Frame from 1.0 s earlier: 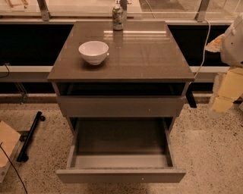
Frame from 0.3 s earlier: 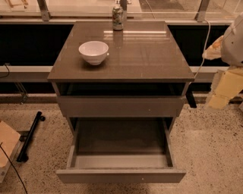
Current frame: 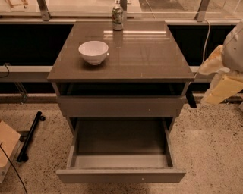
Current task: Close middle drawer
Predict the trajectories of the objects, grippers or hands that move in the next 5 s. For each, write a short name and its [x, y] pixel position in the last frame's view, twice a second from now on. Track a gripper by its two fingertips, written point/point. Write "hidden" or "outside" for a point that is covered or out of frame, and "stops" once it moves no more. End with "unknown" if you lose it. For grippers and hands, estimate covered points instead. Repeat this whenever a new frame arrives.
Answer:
robot gripper: [199, 72]/[205, 103] [199, 97]/[201, 106] [199, 105]/[201, 111] [197, 111]/[200, 117] [192, 127]/[195, 132] [188, 135]/[191, 141] [183, 142]/[186, 148] [177, 149]/[180, 155] [172, 155]/[174, 161] [168, 163]/[169, 168] [163, 168]/[165, 173]

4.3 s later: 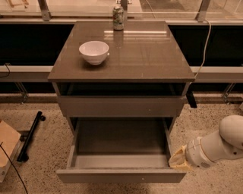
gray drawer: [121, 150] [121, 150] [121, 150] [121, 150] [121, 150] [121, 150] [121, 146] [121, 142] [121, 138] stops
robot gripper: [169, 162]/[171, 167] [165, 167]/[167, 172] [160, 172]/[163, 177] [156, 176]/[158, 181] [153, 178]/[156, 183] [154, 178]/[156, 183] [152, 176]/[155, 181] [150, 173]/[152, 177] [147, 170]/[149, 174] [143, 163]/[144, 167] [140, 157]/[141, 160]

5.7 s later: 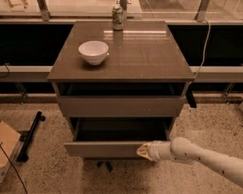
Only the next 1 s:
gray drawer: [121, 135] [121, 130] [121, 125]
robot gripper: [137, 150]/[137, 153] [137, 141]/[136, 152] [142, 128]/[136, 163]

